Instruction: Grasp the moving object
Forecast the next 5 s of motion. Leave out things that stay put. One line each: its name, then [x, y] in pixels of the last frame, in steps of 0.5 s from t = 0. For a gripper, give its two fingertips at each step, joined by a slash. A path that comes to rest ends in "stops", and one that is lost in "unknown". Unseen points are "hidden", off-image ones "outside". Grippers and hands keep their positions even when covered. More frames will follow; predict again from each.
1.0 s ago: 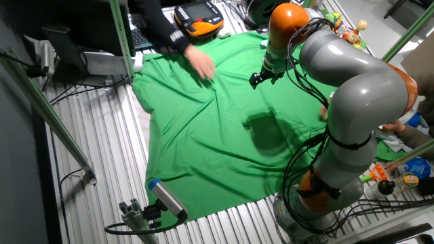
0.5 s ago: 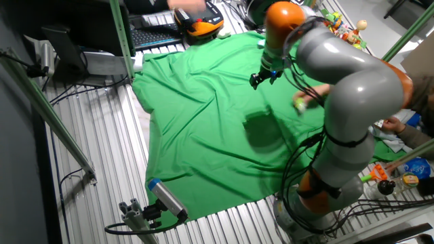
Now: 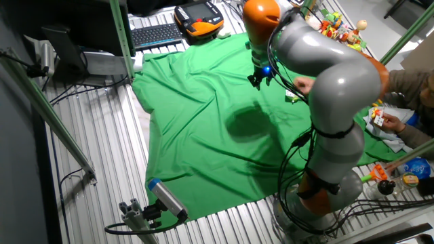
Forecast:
small white and green wind-up toy: [292, 96] [285, 98] [283, 99] [282, 99] [281, 99] [279, 100] [277, 101] stops
gripper: [258, 88]/[266, 84] [262, 87]/[263, 86] [262, 86]/[262, 86] [262, 86]/[262, 86] [262, 86]/[263, 86] [263, 86]/[270, 84] [267, 83]/[282, 81] [263, 90]/[280, 89] [262, 95]/[280, 94] stops

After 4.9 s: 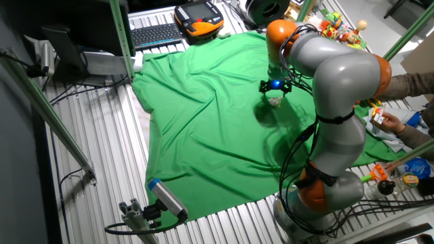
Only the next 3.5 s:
small white and green wind-up toy: [275, 102] [275, 102] [275, 101] [275, 100] [275, 95] [273, 90] [270, 89] [268, 90]
gripper: [263, 95]/[281, 95] [266, 98]/[282, 99] [264, 101]/[280, 102] [266, 102]/[277, 102] [267, 98]/[275, 98] [267, 93]/[275, 93] [265, 91]/[273, 90] [262, 93]/[270, 92]

